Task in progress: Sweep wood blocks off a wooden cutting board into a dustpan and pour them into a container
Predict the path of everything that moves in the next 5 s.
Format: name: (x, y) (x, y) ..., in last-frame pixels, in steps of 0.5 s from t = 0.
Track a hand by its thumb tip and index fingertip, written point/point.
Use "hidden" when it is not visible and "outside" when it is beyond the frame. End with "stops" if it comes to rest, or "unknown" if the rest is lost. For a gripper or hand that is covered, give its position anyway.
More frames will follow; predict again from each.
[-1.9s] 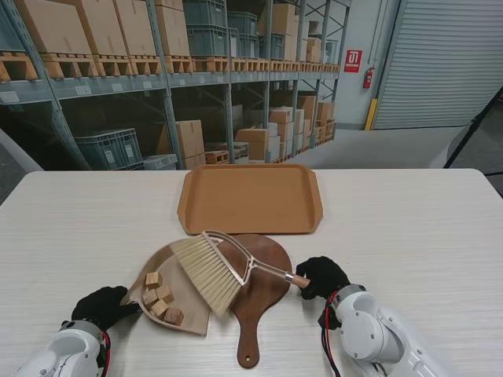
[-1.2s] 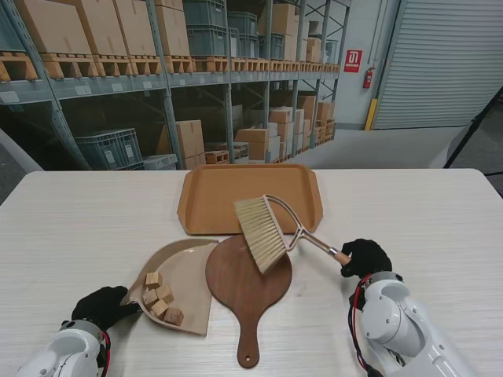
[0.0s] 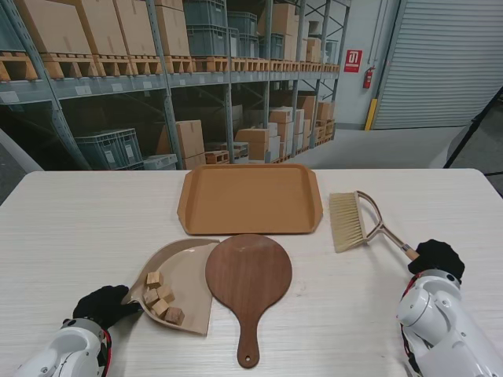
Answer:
hand brush with wooden handle: (376, 232) (373, 237) (370, 239) stops
right hand: (409, 268)/(417, 249) (406, 276)/(410, 258) (406, 276)/(408, 257) (406, 277)/(407, 256) (406, 277)/(408, 253) (406, 278)/(408, 253) (405, 278)/(407, 254) (394, 265)/(395, 248) (349, 240)/(353, 226) (306, 222)/(310, 211) (291, 227)/(293, 218)

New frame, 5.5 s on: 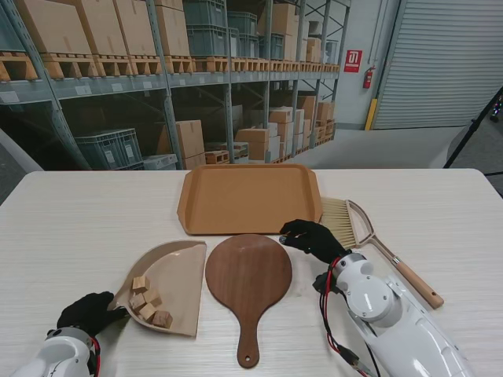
beige dustpan: (158, 291) (151, 288) (150, 277) (154, 251) (163, 223) (171, 212) (179, 206) (178, 203) (171, 195) (164, 191) (152, 190)
small wood block: (141, 284) (131, 283) (130, 273) (135, 246) (146, 216) (156, 204) (164, 197) (165, 194) (170, 188) (202, 192) (206, 194)
small wood block: (138, 302) (129, 301) (128, 291) (133, 262) (143, 231) (152, 218) (161, 209) (162, 205) (166, 200) (193, 202) (201, 204)
small wood block: (152, 298) (144, 296) (143, 286) (147, 258) (156, 228) (165, 216) (173, 209) (181, 206) (213, 200) (226, 198) (228, 198)
small wood block: (148, 312) (140, 310) (140, 299) (143, 271) (152, 240) (161, 226) (169, 217) (177, 214) (203, 205) (221, 208) (227, 209)
small wood block: (162, 319) (155, 316) (155, 306) (158, 277) (165, 247) (172, 233) (180, 224) (189, 222) (215, 216) (224, 220) (224, 220)
left hand: (126, 311)/(112, 295) (118, 309)/(102, 295) (118, 300)/(100, 286) (123, 270)/(105, 255) (132, 237)/(118, 221) (143, 222)/(129, 206) (152, 212)/(140, 195) (152, 206)/(141, 188) (147, 198)/(136, 179) (140, 194)/(128, 176) (127, 197)/(113, 180)
right hand: (281, 240)/(281, 232) (282, 241)/(283, 233) (283, 242)/(283, 234) (281, 245)/(280, 237) (281, 247)/(279, 239) stops

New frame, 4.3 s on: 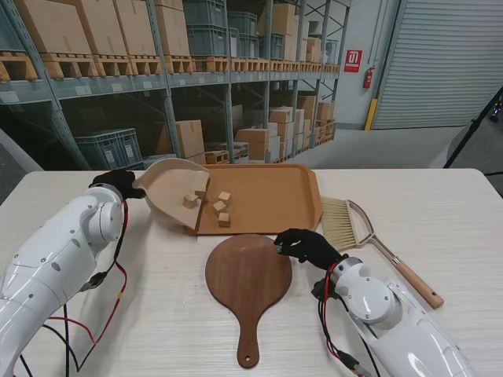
beige dustpan: (168, 191) (156, 190) (145, 190) (137, 213) (133, 233) (134, 243) stops
small wood block: (200, 192) (205, 193) (209, 195) stops
small wood block: (190, 201) (198, 204) (206, 206) stops
small wood block: (219, 207) (225, 208) (230, 210) stops
left hand: (145, 193)/(133, 175) (131, 196)/(118, 179) (118, 199)/(103, 182) (111, 224)/(95, 209) (108, 248)/(92, 234) (106, 264)/(90, 250) (109, 268)/(90, 253) (105, 251)/(82, 234) (156, 223)/(137, 203) (199, 212)/(188, 195) (222, 222)/(218, 213)
right hand: (277, 249)/(275, 243) (277, 248)/(276, 242) (277, 247)/(277, 240) (279, 246)/(279, 239) (281, 245)/(281, 239) (280, 247)/(281, 240) (280, 247)/(280, 241) (281, 247)/(281, 240) (271, 230)/(271, 222) (260, 222)/(260, 214) (253, 228)/(252, 221)

